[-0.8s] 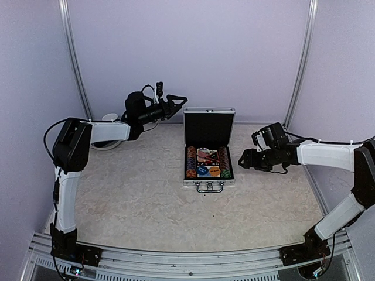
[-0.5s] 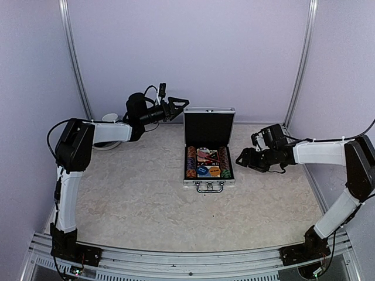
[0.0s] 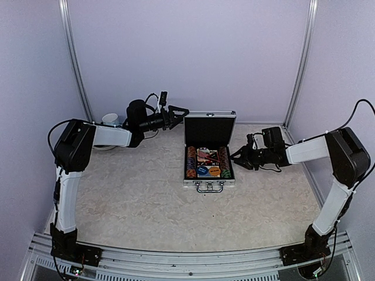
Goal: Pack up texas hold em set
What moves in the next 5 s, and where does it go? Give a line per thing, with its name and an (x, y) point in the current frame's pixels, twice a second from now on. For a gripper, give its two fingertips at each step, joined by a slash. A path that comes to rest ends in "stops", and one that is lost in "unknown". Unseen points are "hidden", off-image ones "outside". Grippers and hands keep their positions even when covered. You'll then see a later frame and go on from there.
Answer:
silver aluminum poker case: (209, 150) (209, 159) (209, 165) stops
robot's left gripper: (185, 118)/(189, 112) (187, 125)/(191, 119) (194, 133)/(199, 128) (204, 152)/(209, 148) (201, 161)/(206, 158) (201, 161)/(205, 157) (200, 161)/(204, 157) (198, 161)/(202, 158) stops
robot's right gripper: (231, 157)/(234, 161) (228, 161)/(231, 165) (239, 160)/(243, 165) (225, 174)/(233, 177) (209, 185)/(218, 187) (203, 185)/(212, 187) (203, 178)/(211, 181) (202, 174)/(208, 176) (211, 181)/(211, 181) (212, 188)/(212, 188) (211, 188)/(211, 188)

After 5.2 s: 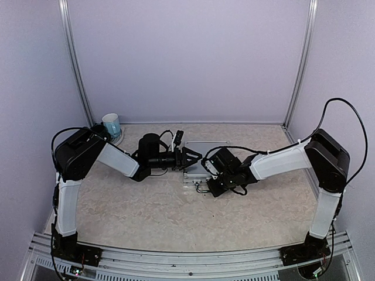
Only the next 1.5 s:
robot's left gripper: (197, 161)/(201, 157) (187, 163)/(195, 156) (141, 134)/(157, 130) (82, 141)/(104, 135)
robot's right gripper: (211, 187)/(211, 187) (212, 171)/(220, 167) (256, 151)/(281, 147) (275, 152)/(301, 151)

